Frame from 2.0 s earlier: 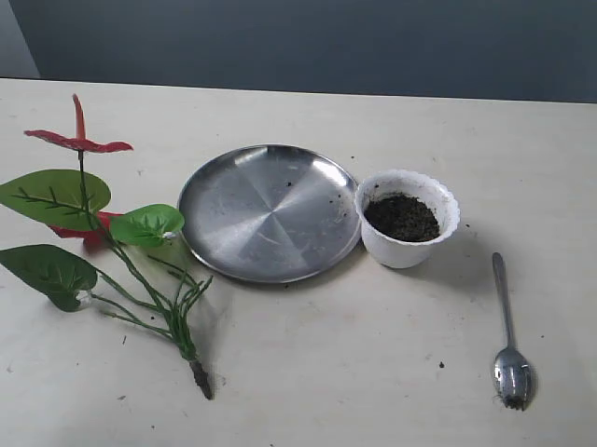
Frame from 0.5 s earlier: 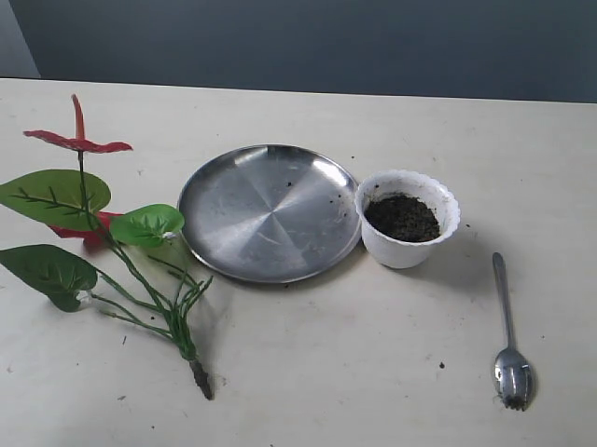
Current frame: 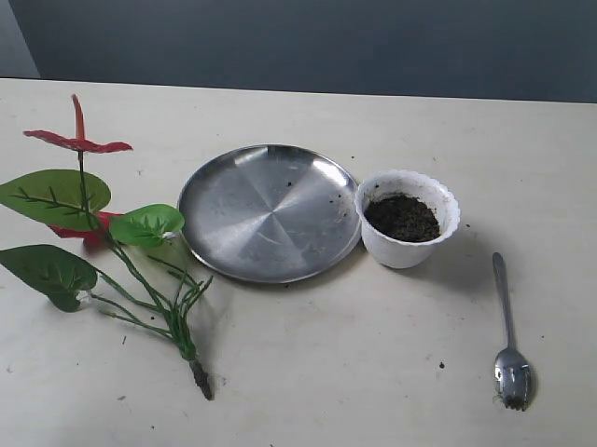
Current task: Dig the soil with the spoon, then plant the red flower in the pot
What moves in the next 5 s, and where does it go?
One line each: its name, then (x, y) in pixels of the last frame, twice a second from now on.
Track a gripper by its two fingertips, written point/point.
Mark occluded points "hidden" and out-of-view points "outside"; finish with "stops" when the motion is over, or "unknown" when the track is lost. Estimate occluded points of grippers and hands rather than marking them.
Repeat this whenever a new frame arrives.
metal spoon: (510, 337) (510, 337) (510, 337) (510, 337) (524, 326) (525, 272) (466, 107) (381, 148) (388, 133) (377, 147) (320, 85)
robot's right gripper: outside (517, 238)/(517, 238) (503, 266)/(534, 262) (494, 286)/(527, 281) (499, 301)/(503, 300) (525, 237)/(530, 236) (453, 59)/(458, 58) (368, 136)/(372, 134) (383, 116)/(387, 114) (378, 111)/(382, 109) (306, 41)/(310, 39)

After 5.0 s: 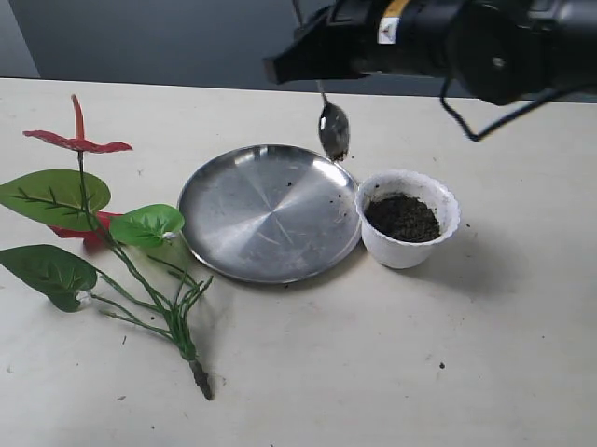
metal spoon: (320, 85) (293, 153) (279, 215) stops
red flower with green leaves: (103, 242) (103, 242) (103, 242) (103, 242) (103, 243) (105, 240) (154, 181) (268, 49) (374, 35) (409, 67) (393, 91)
robot's right gripper: (306, 41)/(310, 39) (258, 144)/(261, 142) (250, 174)/(270, 163) (142, 222)/(173, 205) (109, 263)/(139, 237) (125, 299)/(160, 266) (123, 251)/(124, 251) outside (384, 74)/(385, 74) (381, 99)/(382, 99) (373, 146)/(374, 146)

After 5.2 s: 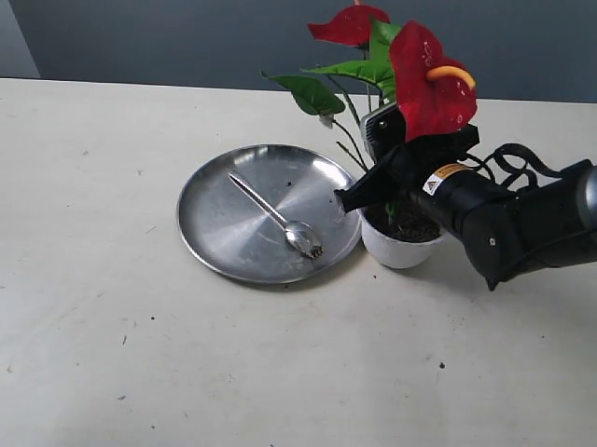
red flower with green leaves: (387, 101) (379, 110) (383, 117) (389, 113) (401, 111) (399, 124) (394, 139) (380, 148) (375, 153) stops
robot's right gripper: (371, 153)/(372, 153) (369, 163)/(369, 163) (366, 182)/(379, 173) (367, 191)/(388, 177) (372, 203)/(394, 189) (375, 203)/(398, 190) (377, 202)/(400, 189) (378, 211)/(402, 197) (382, 218)/(406, 204) (430, 259)/(455, 246) (570, 344)/(570, 344)

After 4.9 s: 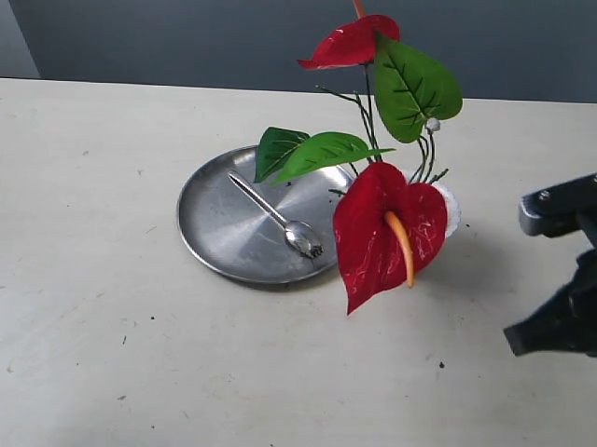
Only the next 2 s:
robot's right gripper: (555, 320)/(556, 320) (580, 228)/(580, 228) outside outside outside

